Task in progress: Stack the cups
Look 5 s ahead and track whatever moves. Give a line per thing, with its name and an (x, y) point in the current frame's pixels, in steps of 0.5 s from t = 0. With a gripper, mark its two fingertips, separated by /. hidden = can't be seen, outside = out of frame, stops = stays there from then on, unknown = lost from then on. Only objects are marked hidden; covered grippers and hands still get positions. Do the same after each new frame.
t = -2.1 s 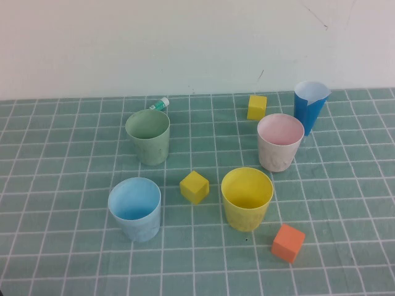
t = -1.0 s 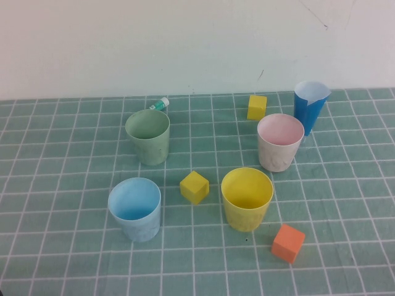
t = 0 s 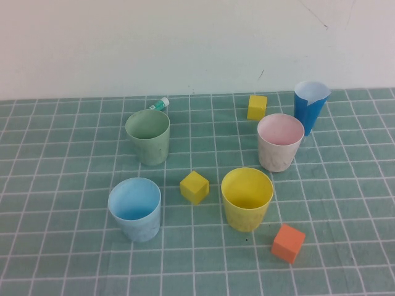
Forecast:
light blue cup: (135, 208) (135, 208) (135, 208) (135, 208) (134, 208) (133, 181) (141, 87) (145, 118) (147, 129) stops
robot's left gripper: outside outside outside (56, 185)/(56, 185) (102, 171)/(128, 187) (123, 173)/(125, 173) (130, 71)/(131, 71) (127, 97)/(134, 100) (111, 57)/(114, 58) (54, 89)/(54, 89) (35, 179)/(35, 179)
robot's right gripper: outside outside outside outside outside outside outside outside outside (367, 157)/(367, 157) (274, 134)/(275, 132)

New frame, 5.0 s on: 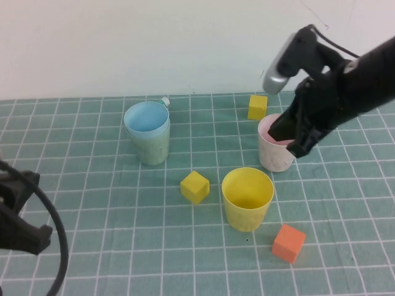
pink cup: (280, 142) (277, 141) (262, 129) (239, 113) (237, 149) (240, 163) (243, 178) (244, 191) (241, 192) (241, 182) (210, 149)
yellow cup: (247, 199) (247, 199) (247, 199) (247, 199) (247, 199) (246, 199) (246, 199) (244, 199) (241, 200) (240, 191) (206, 156)
robot's left gripper: (35, 179)/(35, 179) (38, 200)/(39, 200) (38, 190)/(38, 190) (38, 192)/(38, 192) (40, 195)/(40, 195) (41, 196)/(41, 196) (43, 196)/(43, 196) (45, 201)/(46, 201) stops
robot's right gripper: (274, 134)/(275, 132) (250, 146)/(259, 131) (251, 134)/(252, 132) (219, 113)/(219, 110) (224, 168)/(225, 165) (219, 182)/(220, 180) (217, 198)/(229, 178) (268, 156)/(282, 134) (253, 156)/(267, 137) (248, 180)/(260, 162) (237, 173)/(238, 170)

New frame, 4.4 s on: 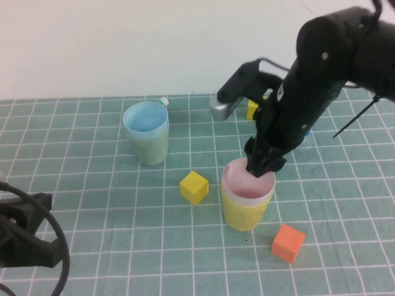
pink cup: (248, 189) (216, 155) (184, 122) (159, 97) (155, 107) (145, 115) stops
yellow cup: (247, 198) (213, 163) (179, 129) (152, 103) (152, 113) (146, 123) stops
robot's left gripper: (47, 201)/(47, 201) (48, 200)/(48, 200) (48, 200)/(48, 200) (48, 200)/(48, 200) (47, 199)/(48, 199) (47, 199)/(48, 199) (45, 197)/(45, 197) outside outside (16, 283)/(16, 283) (24, 291)/(24, 291)
robot's right gripper: (252, 171)/(264, 153) (244, 185)/(246, 182) (180, 64)/(181, 61) (159, 88)/(161, 86) (157, 92)/(164, 81) (155, 66)/(162, 54) outside (362, 70)/(362, 70) outside outside outside

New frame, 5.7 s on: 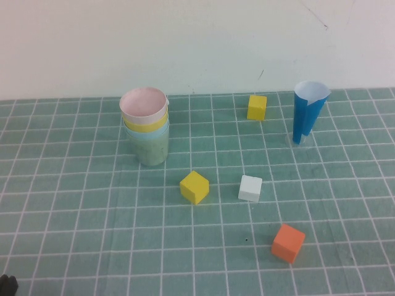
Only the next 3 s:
robot's left gripper: (6, 286)/(6, 286) outside outside stops

